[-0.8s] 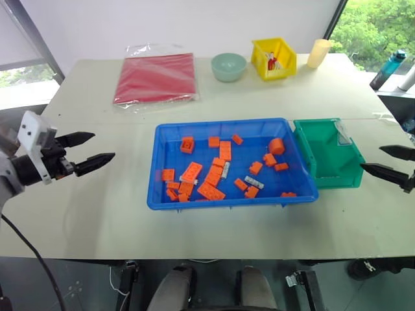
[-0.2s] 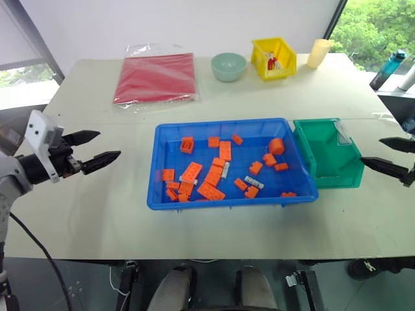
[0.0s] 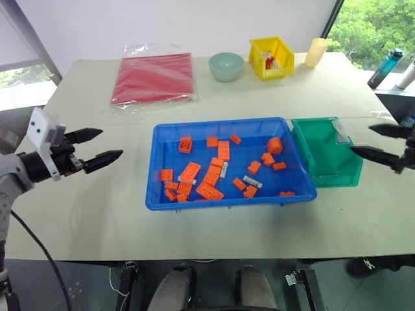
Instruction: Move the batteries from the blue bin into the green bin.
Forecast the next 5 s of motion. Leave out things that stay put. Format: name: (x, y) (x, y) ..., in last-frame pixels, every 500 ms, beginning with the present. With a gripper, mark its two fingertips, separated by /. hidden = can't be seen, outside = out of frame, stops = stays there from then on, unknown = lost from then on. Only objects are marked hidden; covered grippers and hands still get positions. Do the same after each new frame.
grey battery: (187, 180) (184, 181) (181, 181) (176, 181) (174, 181) (174, 181) (173, 180) (172, 180) (171, 182) (173, 175) (247, 137)
long orange toy brick: (190, 172) (187, 173) (184, 173) (180, 174) (174, 167) (173, 167) (171, 168) (170, 168) (172, 161) (175, 159) (181, 157)
left gripper: (103, 131)/(123, 152) (134, 136)/(144, 165) (141, 142)/(149, 172) (144, 141)/(152, 172) (145, 137)/(153, 168) (145, 140)/(153, 171) (146, 143)/(153, 174) (146, 145)/(152, 176) (144, 142)/(151, 173) (150, 142)/(156, 174) (158, 144)/(163, 176)
right gripper: (368, 128)/(350, 148) (237, 108)/(233, 143) (201, 137)/(203, 170) (178, 151)/(184, 181) (170, 150)/(175, 173) (170, 159)/(172, 176) (170, 168)/(169, 179) (171, 176)/(167, 182) (174, 179)/(169, 186) (178, 172)/(174, 178) (251, 138)/(247, 143)

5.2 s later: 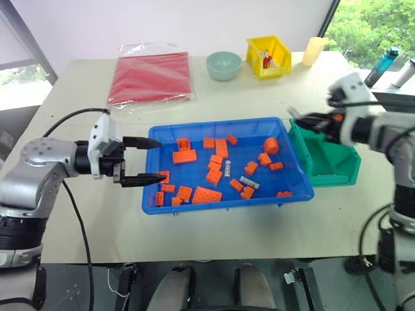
grey battery: (295, 115) (316, 157) hidden hidden hidden hidden (325, 157) (327, 158) hidden hidden (326, 157)
grey battery: (228, 168) (226, 168) (228, 168) (224, 168) (229, 155) (274, 134) (321, 133) hidden (310, 155) stops
left gripper: (163, 144)/(167, 177) (167, 143)/(171, 175) (169, 139)/(172, 170) (167, 141)/(172, 173) (167, 137)/(172, 170) (169, 135)/(174, 168) stops
right gripper: (299, 117)/(294, 121) (322, 113)/(302, 124) (238, 141)/(231, 167) (225, 154)/(222, 180) (230, 144)/(226, 166) (276, 125)/(264, 141) (310, 124)/(291, 142) (275, 136)/(260, 158) (256, 159)/(248, 174) (254, 166)/(248, 177) (253, 172)/(249, 180)

